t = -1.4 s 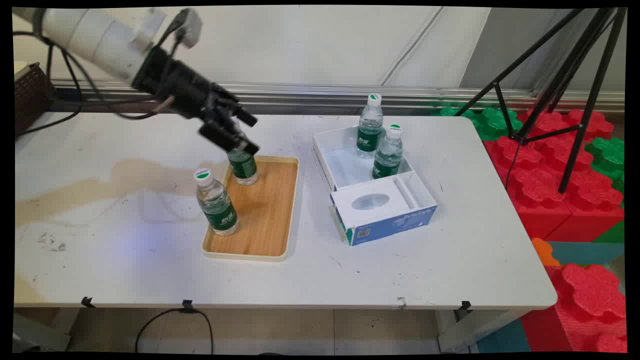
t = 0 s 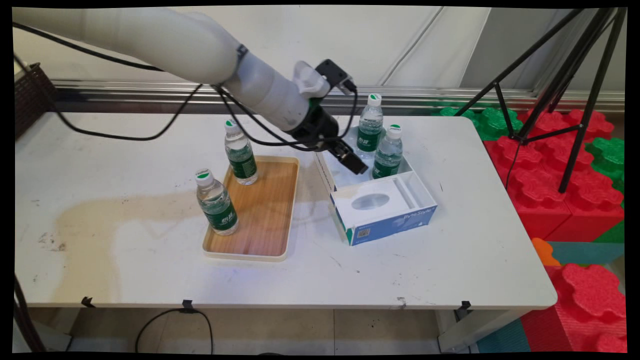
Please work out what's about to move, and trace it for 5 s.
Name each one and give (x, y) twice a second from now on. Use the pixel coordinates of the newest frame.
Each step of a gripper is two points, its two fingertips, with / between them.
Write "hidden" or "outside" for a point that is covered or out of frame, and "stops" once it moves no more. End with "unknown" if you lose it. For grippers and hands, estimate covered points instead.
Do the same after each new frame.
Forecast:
water bottle with green label: (387, 158) (387, 158) (387, 158) (388, 156) (396, 144) (395, 124) (363, 112) (322, 114) (297, 128) (285, 140) (283, 148)
black robot gripper: (363, 170)/(364, 148) (384, 167)/(382, 145) (395, 169)/(393, 147) (399, 165)/(395, 151) (408, 155)/(403, 141) (408, 131)/(404, 117) (375, 119)/(375, 105) (330, 121)/(334, 107) (302, 135)/(307, 120) (289, 147)/(295, 132) (285, 155)/(293, 140)

